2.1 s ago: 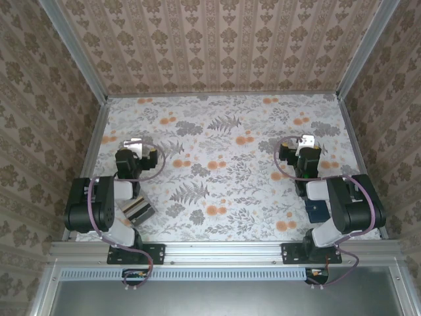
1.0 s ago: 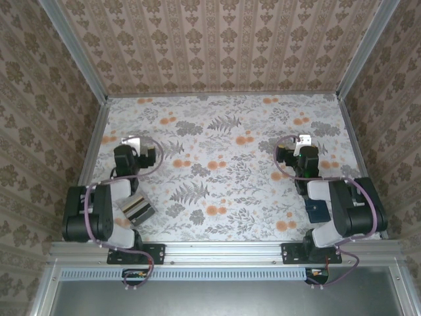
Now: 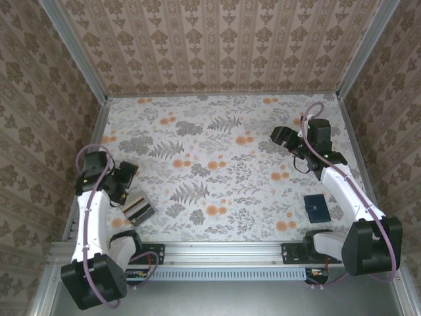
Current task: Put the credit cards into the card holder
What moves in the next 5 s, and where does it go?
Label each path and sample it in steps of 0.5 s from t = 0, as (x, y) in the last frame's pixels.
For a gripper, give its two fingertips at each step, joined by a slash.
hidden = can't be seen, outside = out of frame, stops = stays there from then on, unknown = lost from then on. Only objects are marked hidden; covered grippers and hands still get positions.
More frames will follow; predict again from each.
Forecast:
clear plastic card box: (136, 207) (136, 207) (136, 207) (136, 207) (137, 207) (139, 207) (144, 205) (189, 174) (211, 167) (216, 166) (216, 166)
black credit card: (135, 206) (135, 206) (135, 206) (135, 206) (135, 206) (138, 206) (143, 203) (186, 171) (210, 165) (214, 164) (214, 164)
robot's left gripper: (127, 193)/(135, 172) (139, 186)/(149, 171) (137, 185)/(148, 174) (139, 187)/(148, 178) (141, 189)/(147, 183) (144, 190)/(149, 187) (152, 187)/(152, 187) (200, 163)/(200, 163) (229, 162)/(230, 162) (222, 148)/(234, 154) (175, 144)/(192, 146)
robot's right gripper: (274, 133)/(288, 141) (272, 139)/(287, 147) (275, 137)/(288, 145) (273, 141)/(284, 148) (275, 140)/(285, 147) (275, 143)/(285, 151) (276, 142)/(286, 150) (291, 141)/(303, 152) (301, 157)/(311, 171) (313, 180)/(324, 198) (312, 189)/(323, 207)

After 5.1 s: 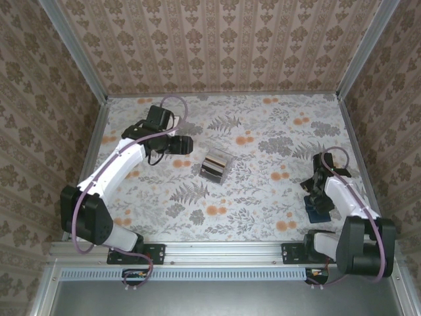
clear plastic card box: (216, 166) (216, 166) (215, 166) (215, 166) (212, 162) (209, 157) (207, 153) stops
navy blue card holder: (317, 209) (268, 182) (264, 180) (263, 180) (262, 180) (262, 180) (261, 180) (255, 183) (248, 186) (241, 189) (231, 190)
black credit card: (214, 164) (214, 164) (214, 164) (214, 165) (211, 160) (208, 156) (205, 152) stops
robot's left gripper: (173, 146)/(190, 147) (165, 159)/(182, 158) (175, 173)/(193, 170) (176, 169)/(193, 163) (168, 170)/(184, 162) (173, 169)/(190, 162) (184, 161)/(202, 156) (187, 171)/(206, 168) (201, 181)/(216, 183) (209, 182)/(222, 184) (195, 175)/(207, 175)
robot's right gripper: (308, 191)/(319, 208) (256, 171)/(269, 180) (242, 176)/(253, 179) (218, 186)/(228, 183) (205, 170)/(212, 170) (230, 169)/(242, 171) (258, 175)/(269, 179) (245, 187)/(252, 185) (259, 182)/(269, 182) (251, 188)/(256, 189) (241, 185)/(242, 185)

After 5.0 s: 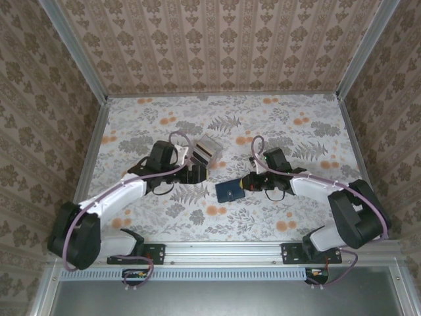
navy blue card holder: (230, 190) (218, 188) (216, 191) (215, 194) (214, 191) (213, 180) (213, 169) (217, 170) (223, 180) (227, 186) (225, 187)
robot's left gripper: (195, 175)/(207, 175) (206, 174)/(214, 195) (211, 191)/(211, 205) (213, 194)/(213, 196) (213, 190)/(213, 191) (208, 167)/(209, 167) (209, 162)/(209, 162) (209, 161)/(210, 161) (208, 170)/(210, 170) (214, 181)/(221, 179) (216, 182)/(223, 179)
robot's right gripper: (241, 184)/(241, 184) (228, 182)/(228, 182) (226, 196)/(226, 195) (224, 191)/(224, 190) (221, 188)/(221, 181) (224, 168)/(232, 164) (214, 169)/(221, 167) (217, 162)/(219, 162) (231, 172)/(231, 172) (236, 179)/(236, 179) (232, 180)/(233, 180)

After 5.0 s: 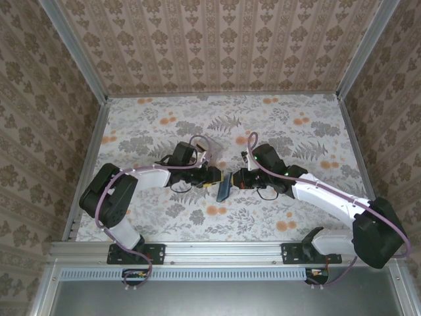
robot's left gripper: (216, 182)/(223, 180) (212, 181)/(215, 181) (210, 185)/(210, 185) (208, 187)/(208, 187) (206, 187)/(206, 187) (206, 187)/(207, 187) (207, 187)/(207, 187) (208, 187)/(208, 187) (207, 186)/(212, 184) (207, 184)/(214, 181) (207, 182)/(215, 178)
robot's right gripper: (232, 180)/(233, 180) (237, 180)/(238, 180) (237, 186)/(241, 187) (243, 190)/(250, 192) (235, 189)/(241, 192) (234, 190)/(238, 192) (232, 191)/(238, 193) (228, 190)/(235, 193) (221, 191)/(230, 193) (217, 190)/(229, 193) (213, 192)/(226, 193)

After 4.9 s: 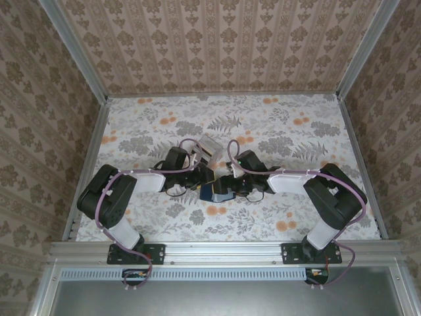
clear plastic card box: (207, 152) (207, 152) (206, 152) (206, 153) (206, 153) (206, 153) (206, 153) (205, 154) (205, 155) (204, 156) (201, 159)
robot's left gripper: (208, 183)/(215, 179) (205, 182)/(214, 177) (203, 182)/(214, 181) (196, 184)/(207, 182) (187, 178)/(197, 174) (190, 179)/(200, 176) (200, 180)/(211, 177) (184, 178)/(195, 172) (168, 174)/(178, 166) (165, 176)/(174, 167) (166, 177)/(175, 168)
robot's right gripper: (213, 191)/(226, 193) (212, 191)/(226, 192) (214, 191)/(227, 191) (225, 190)/(233, 191) (232, 192)/(243, 192) (238, 186)/(251, 185) (228, 173)/(241, 172) (208, 147)/(219, 143) (200, 148)/(211, 143) (198, 153)/(207, 149) (197, 149)/(203, 148)

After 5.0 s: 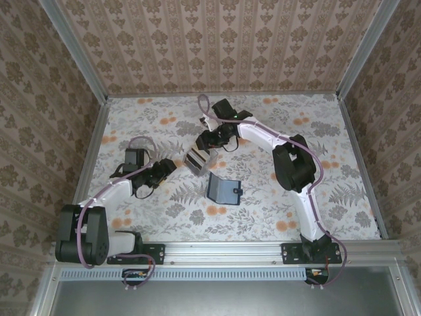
navy blue card holder: (224, 190) (224, 190) (224, 190) (224, 190) (224, 190) (223, 190) (220, 190) (220, 191) (216, 191) stops
black credit card: (203, 148) (205, 146) (209, 148) (210, 149) (228, 164) (228, 188) (222, 192) (221, 193) (220, 193) stops
robot's left gripper: (166, 177)/(175, 168) (166, 177)/(175, 168) (165, 175)/(174, 167) (171, 176)/(181, 169) (192, 184)/(205, 182) (196, 192)/(203, 191) (191, 194)/(199, 192) (198, 189)/(207, 187) (199, 191)/(200, 191) stops
robot's right gripper: (197, 149)/(203, 148) (200, 150)/(203, 150) (205, 152)/(206, 152) (213, 146)/(214, 146) (236, 166)/(237, 166) (232, 186)/(233, 186) (228, 189)/(228, 189) (227, 189)/(227, 189) (226, 189)/(226, 189) stops

